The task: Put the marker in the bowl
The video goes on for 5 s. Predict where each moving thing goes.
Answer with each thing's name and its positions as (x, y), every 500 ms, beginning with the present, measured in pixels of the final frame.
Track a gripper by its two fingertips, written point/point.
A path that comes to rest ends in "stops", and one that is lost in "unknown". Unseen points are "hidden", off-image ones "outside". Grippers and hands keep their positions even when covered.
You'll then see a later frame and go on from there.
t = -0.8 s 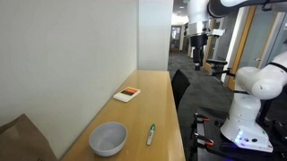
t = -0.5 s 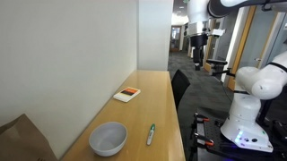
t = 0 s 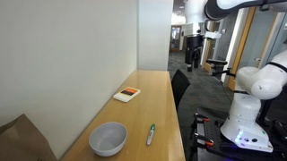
marker with green cap: (151, 135) (151, 135) (151, 135) (151, 135) (151, 135) (151, 135) (151, 133) (148, 119) (135, 116) (121, 123) (111, 133)
gripper: (195, 68)/(189, 71) (174, 88)/(161, 91) (159, 111)/(143, 111) (155, 125)/(140, 123) (157, 127)/(142, 125) (157, 130)/(147, 127) (154, 129)/(150, 128) (152, 114)/(148, 114) (138, 109)/(134, 108) (125, 118)/(120, 118) (117, 120)/(111, 120)

